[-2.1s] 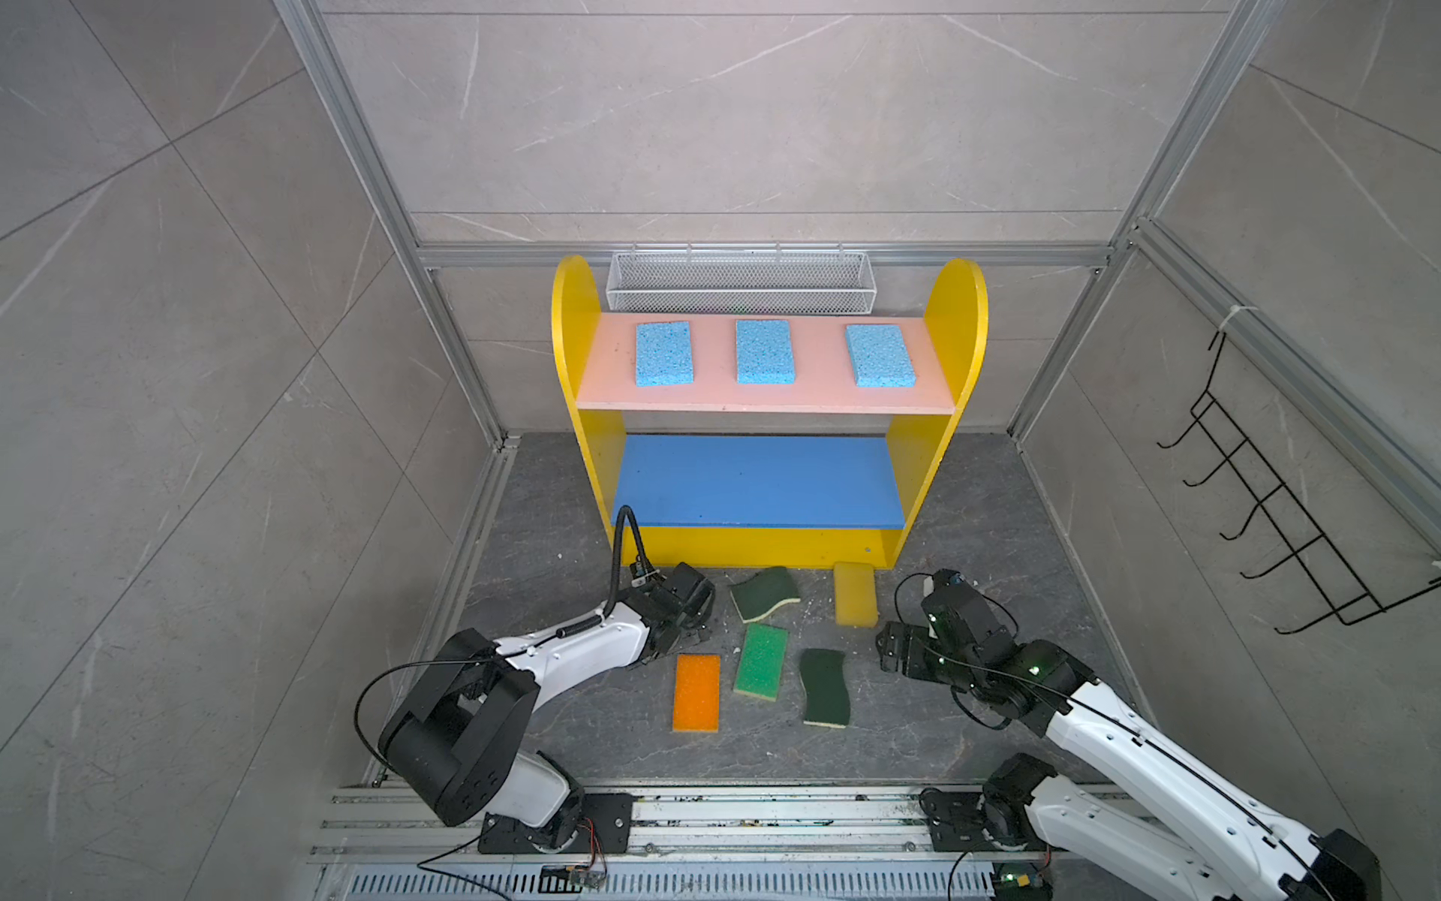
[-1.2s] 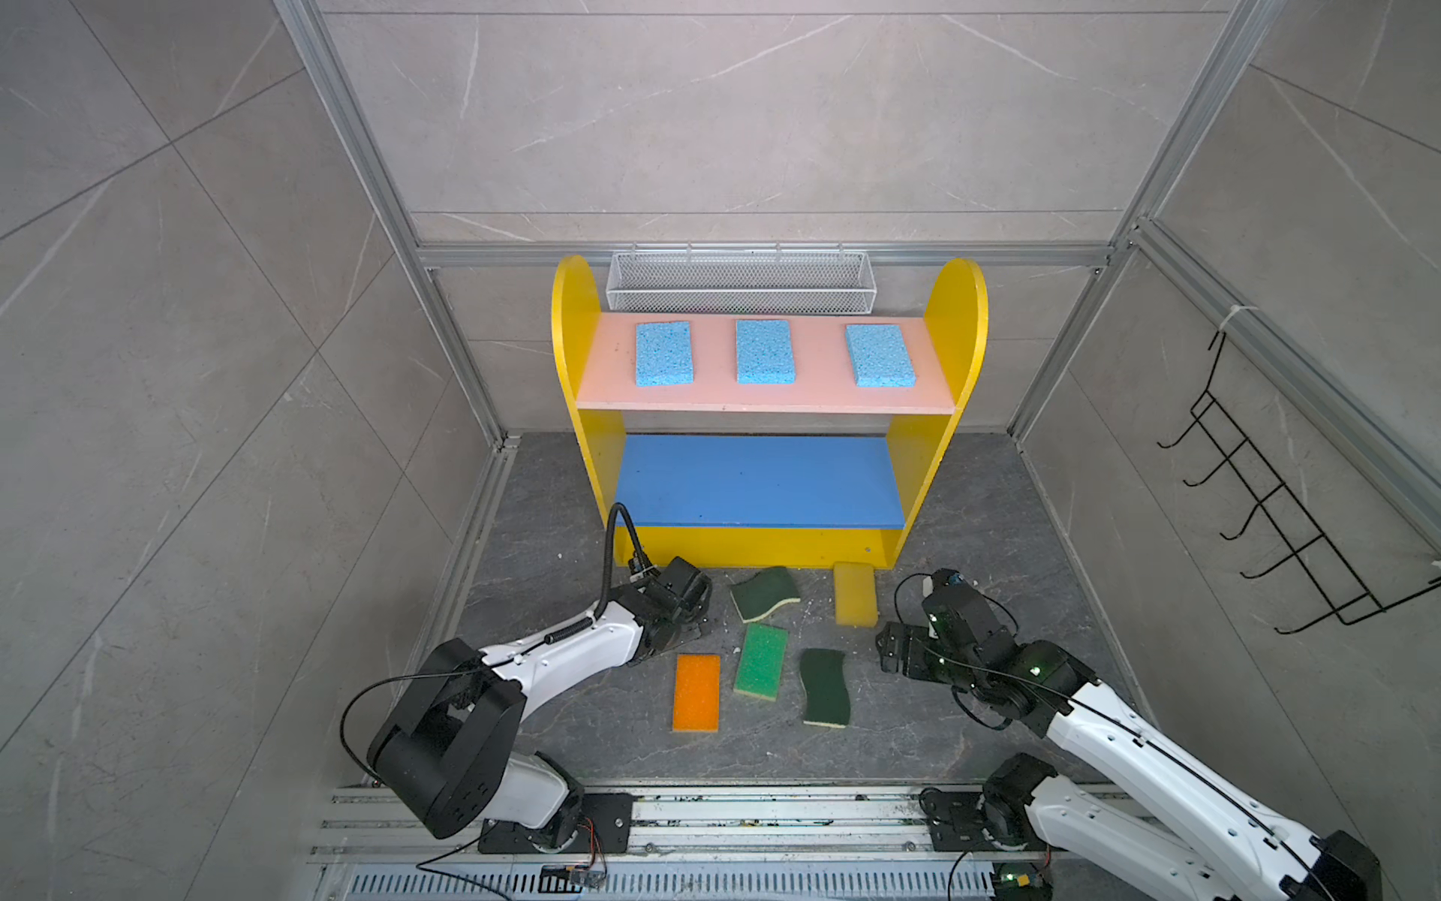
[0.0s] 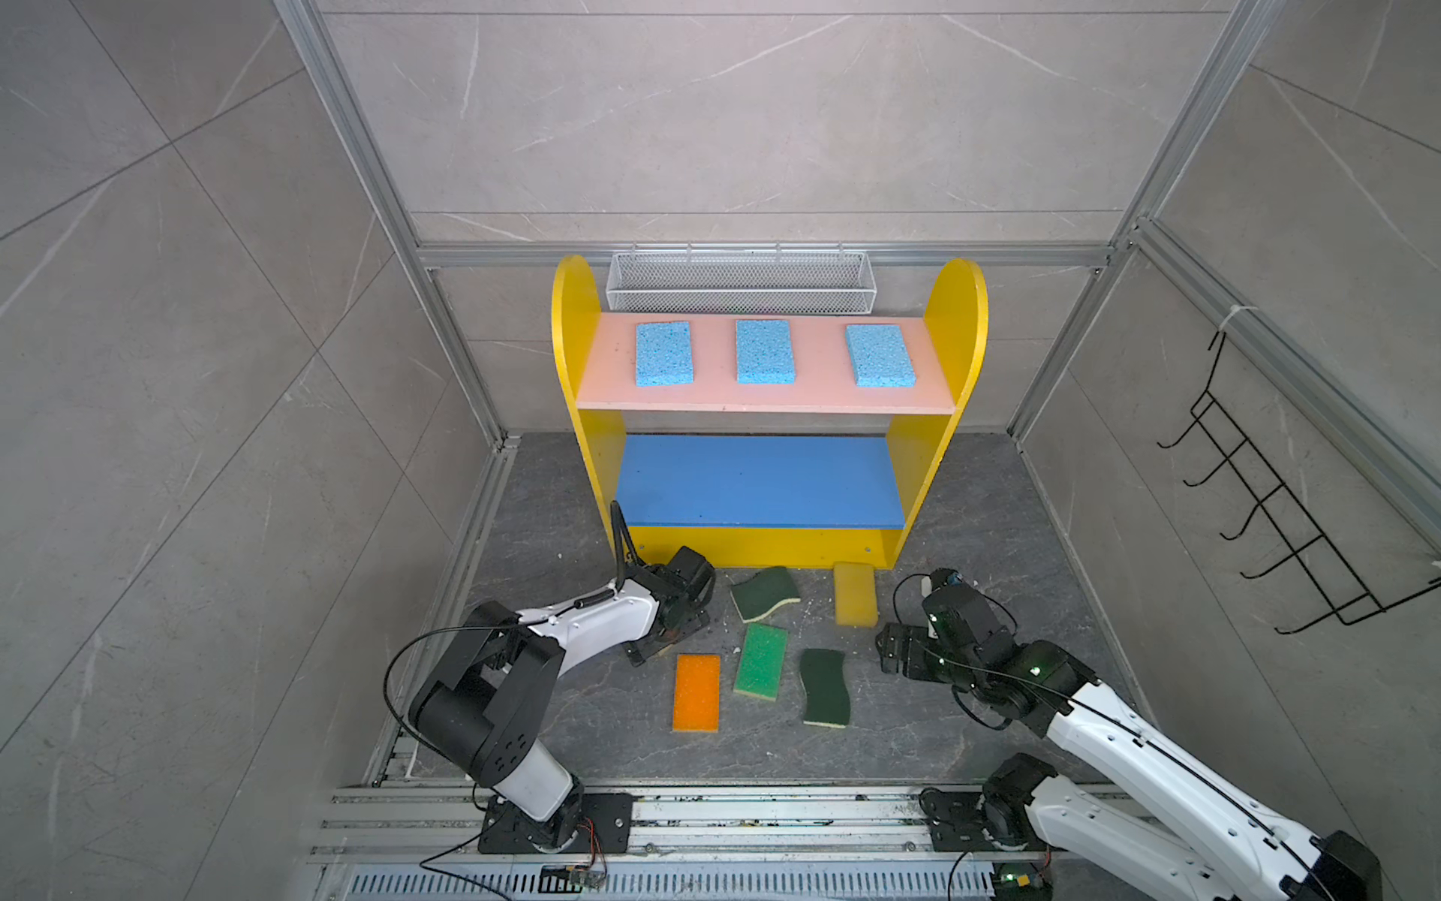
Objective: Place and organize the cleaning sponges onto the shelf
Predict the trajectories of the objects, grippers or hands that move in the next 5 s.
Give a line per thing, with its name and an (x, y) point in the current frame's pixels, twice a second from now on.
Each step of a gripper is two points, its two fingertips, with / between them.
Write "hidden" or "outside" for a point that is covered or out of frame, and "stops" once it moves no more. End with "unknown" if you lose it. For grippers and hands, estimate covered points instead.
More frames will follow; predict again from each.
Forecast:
robot's left gripper: (642, 646)/(688, 619) (645, 644)/(678, 626) (640, 588)/(678, 584) (653, 517)/(691, 520) (649, 496)/(685, 500) (657, 487)/(693, 493) (648, 489)/(693, 495) (646, 490)/(691, 496) (617, 482)/(670, 487) (596, 541)/(650, 543) (594, 596)/(646, 591)
robot's right gripper: (877, 641)/(934, 648) (876, 640)/(933, 646) (878, 638)/(935, 643) (877, 638)/(934, 644) (877, 638)/(934, 643) (874, 639)/(932, 644) (873, 638)/(931, 643) (875, 636)/(932, 641) (873, 629)/(931, 634) (859, 617)/(915, 623) (835, 619)/(887, 623)

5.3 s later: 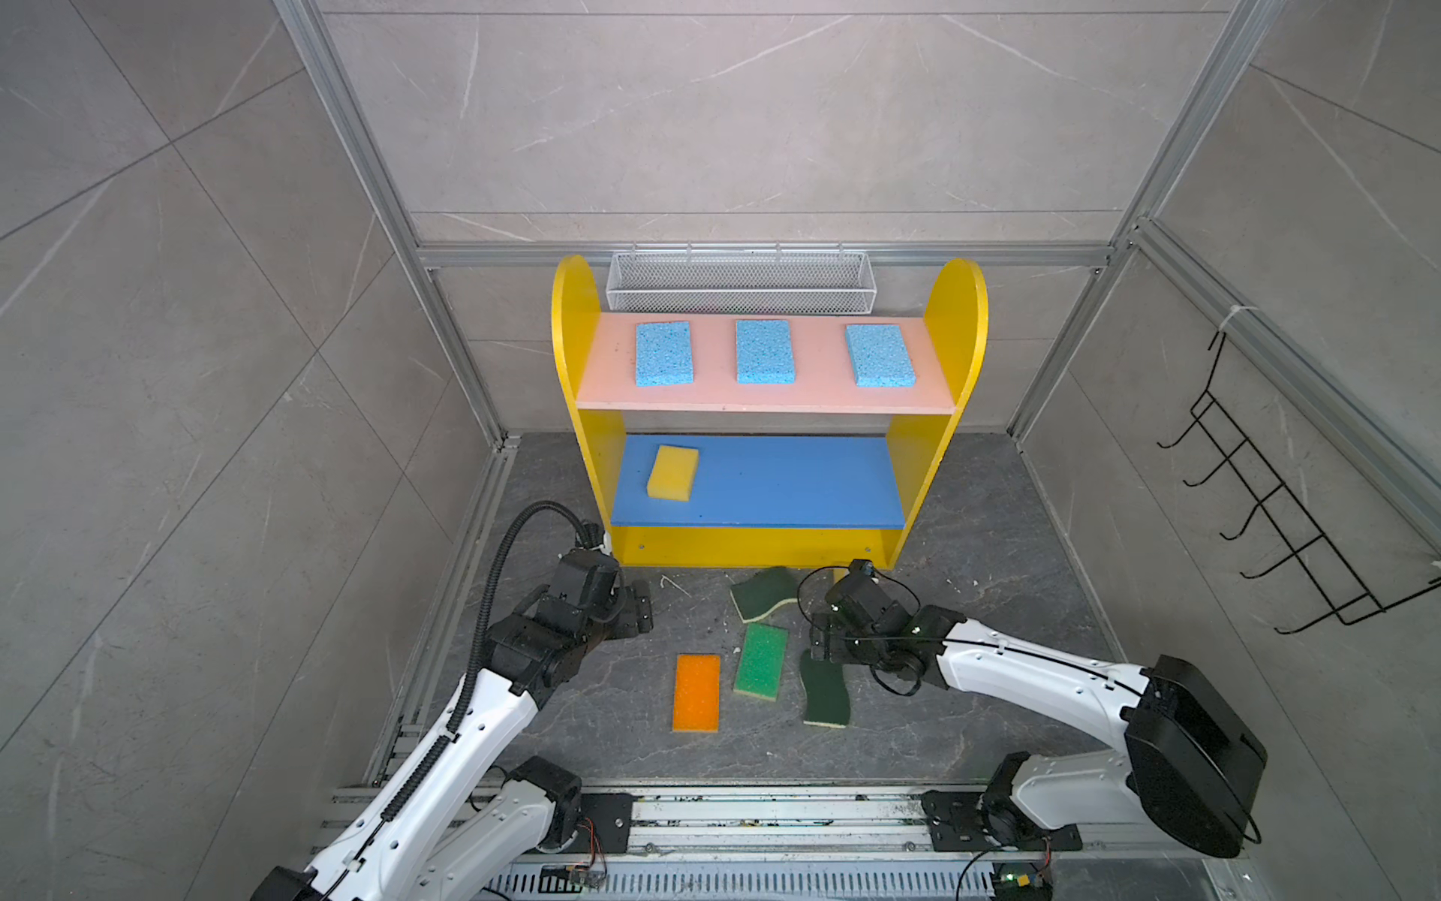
yellow sponge: (856, 595) (856, 595) (856, 595) (856, 595) hidden hidden (808, 522) (767, 488) (757, 469) hidden hidden
robot's right gripper: (812, 634)/(865, 637) (818, 623)/(875, 625) (835, 611)/(891, 614) (835, 610)/(887, 612) (838, 607)/(875, 607) (838, 593)/(872, 593) (793, 537)/(828, 538) (749, 513)/(782, 514) (735, 484)/(769, 485) (738, 479)/(773, 478) (742, 481)/(781, 480)

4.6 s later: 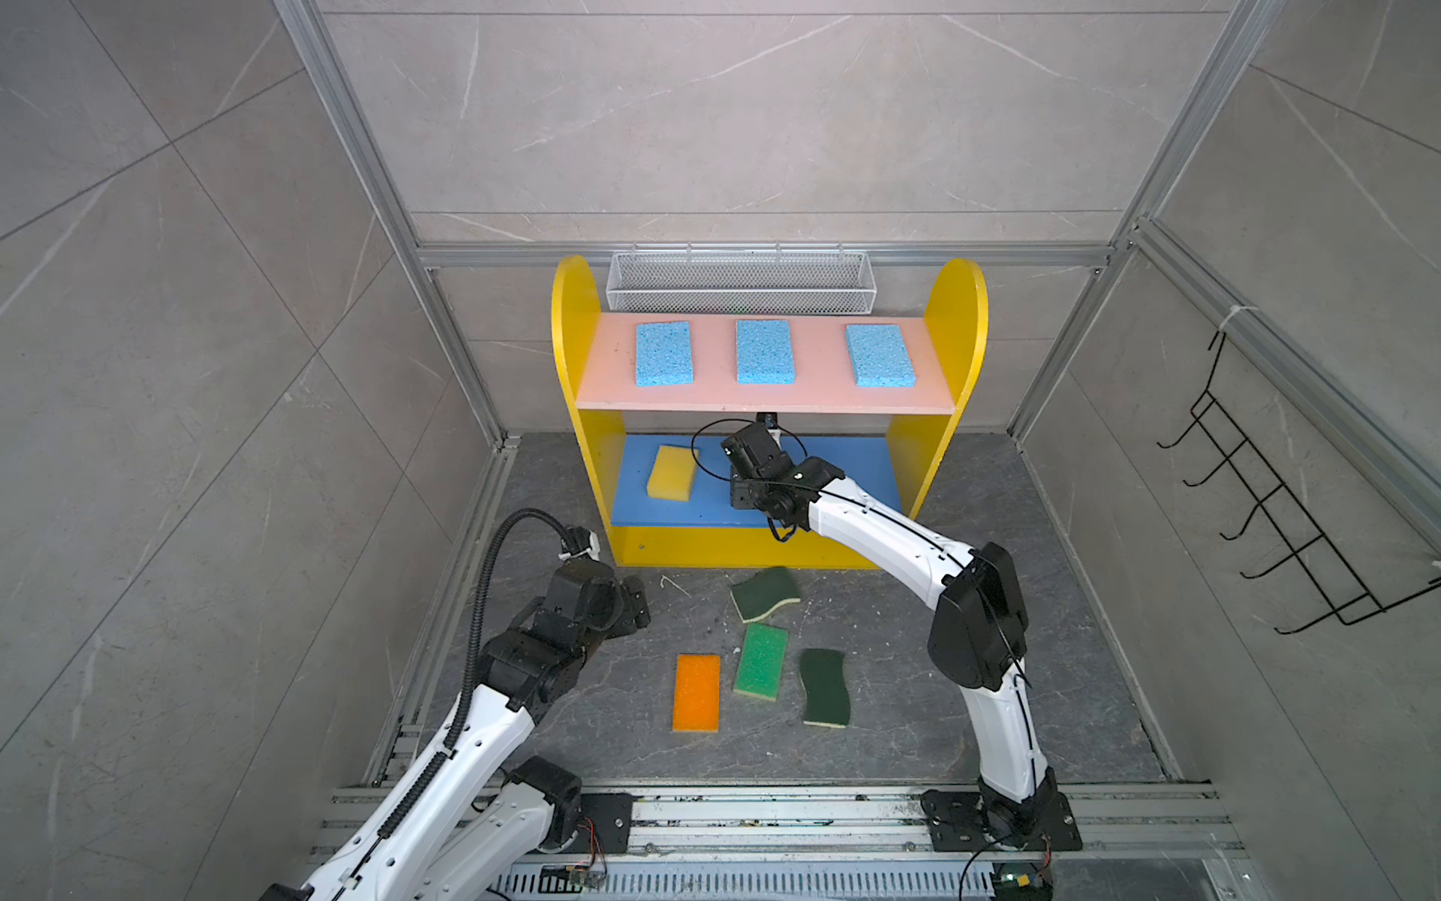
robot's left gripper: (592, 597)/(641, 587) (592, 598)/(641, 587) (591, 599)/(641, 588) (591, 598)/(641, 588) (590, 598)/(639, 586) (590, 601)/(639, 589) (590, 617)/(637, 605) (615, 621)/(658, 614) (653, 537)/(698, 534) (662, 501)/(710, 498) (646, 497)/(699, 497)
robot's right gripper: (741, 480)/(776, 480) (742, 481)/(782, 481) (743, 481)/(786, 478) (734, 484)/(782, 478) (736, 476)/(777, 470) (768, 518)/(811, 511) (851, 592)/(899, 593) (861, 654)/(907, 658) (857, 658)/(901, 662) stops

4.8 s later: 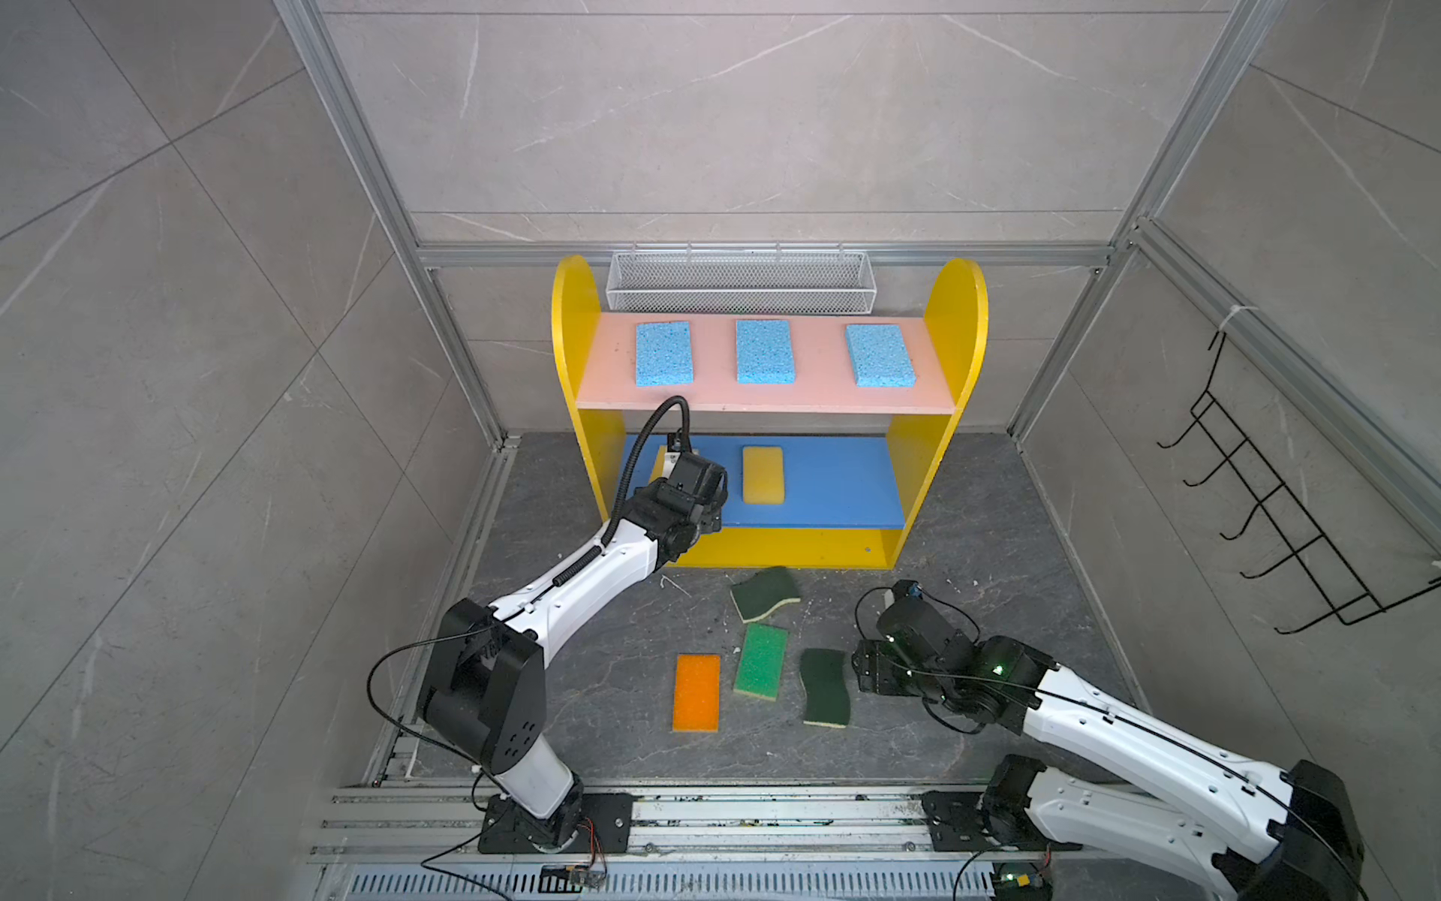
robot's left gripper: (653, 501)/(703, 500) (640, 504)/(695, 504) (640, 503)/(695, 504) (645, 495)/(699, 495) (652, 489)/(705, 490) (655, 489)/(707, 490) (657, 494)/(710, 496) (636, 510)/(692, 511) (573, 516)/(640, 514) (563, 586)/(625, 579) (561, 637)/(621, 623)
robot's right gripper: (853, 661)/(898, 663) (851, 661)/(896, 663) (850, 660)/(896, 661) (850, 658)/(896, 661) (851, 659)/(897, 662) (851, 659)/(897, 662) (852, 658)/(898, 661) (858, 655)/(905, 658) (855, 644)/(902, 645) (856, 648)/(903, 649) (833, 690)/(881, 689)

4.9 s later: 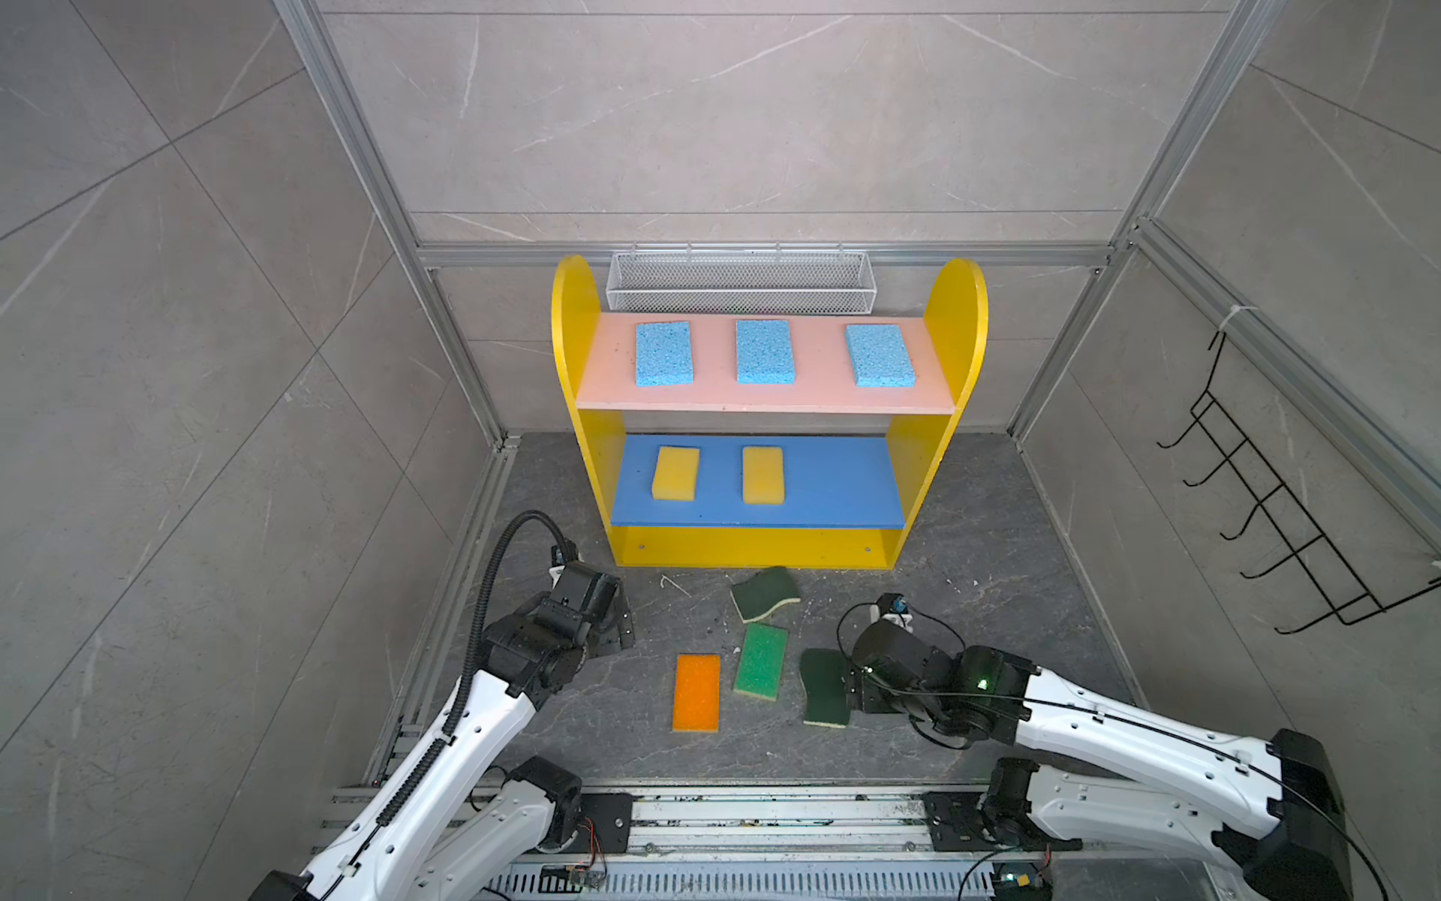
dark green wavy sponge: (824, 687) (824, 687) (824, 687) (824, 687) (826, 685) (839, 613) (850, 529) (850, 488) stops
robot's right gripper: (841, 677)/(888, 677) (817, 701)/(867, 702) (803, 706)/(858, 706) (800, 709)/(851, 709) (809, 705)/(849, 706) (820, 632)/(863, 635) (832, 545)/(875, 546) (830, 504)/(870, 505) (836, 497)/(875, 499) stops

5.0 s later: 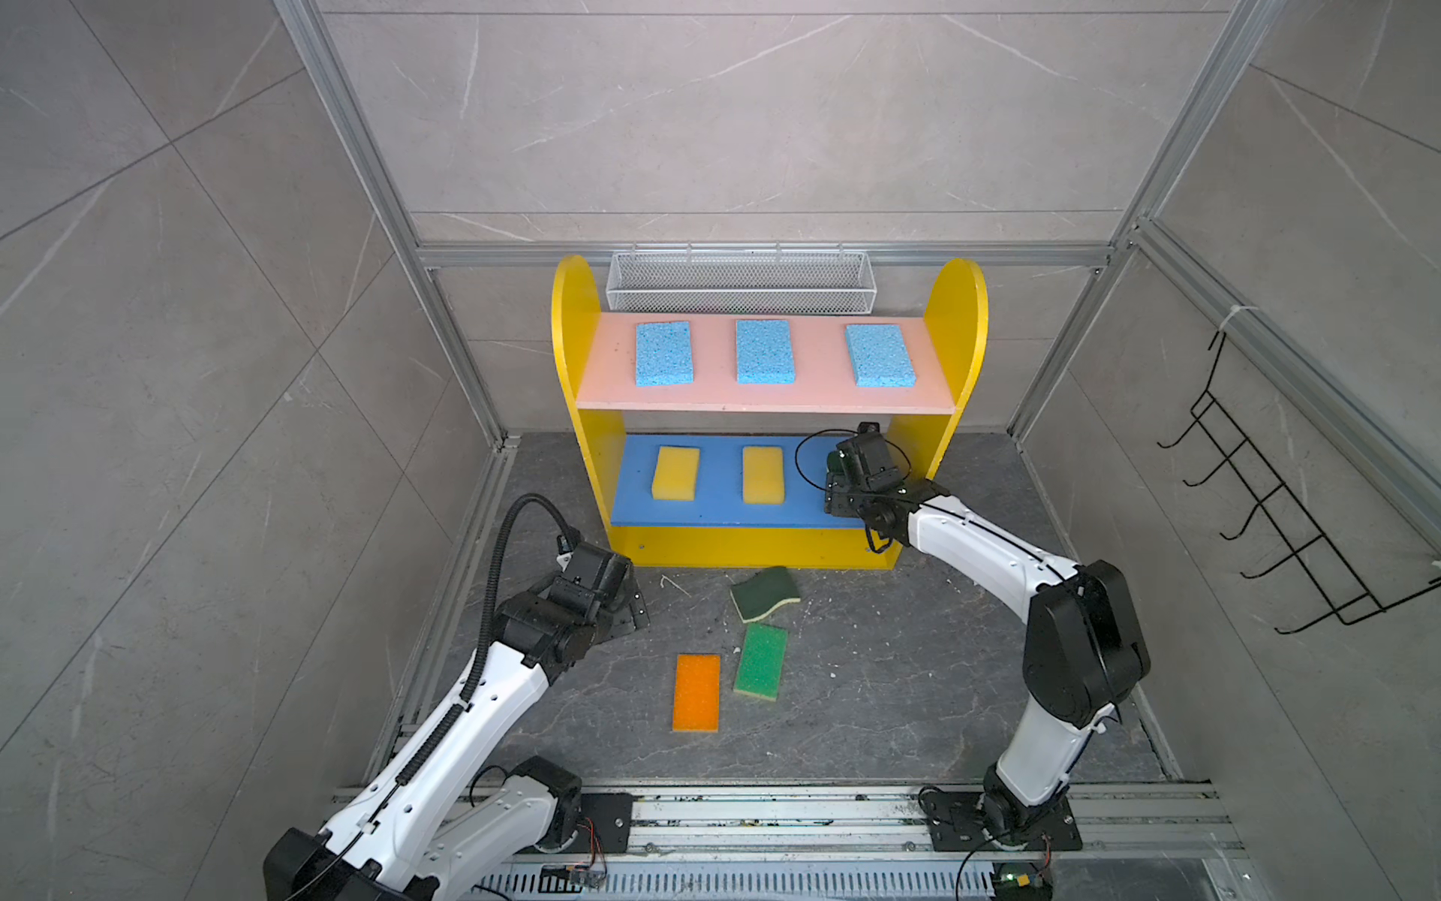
robot's left gripper: (576, 621)/(634, 602) (580, 620)/(637, 601) (577, 619)/(634, 598) (570, 631)/(627, 609) (592, 678)/(648, 661) (638, 692)/(693, 689) (674, 701)/(729, 703) (667, 714)/(725, 713) (660, 723)/(718, 723) (666, 722)/(723, 721) (673, 721)/(724, 720)
robot's right gripper: (833, 488)/(874, 489) (830, 487)/(876, 488) (833, 489)/(881, 493) (826, 523)/(877, 524) (833, 622)/(886, 623) (839, 685)/(892, 687) (836, 687)/(889, 690) stops

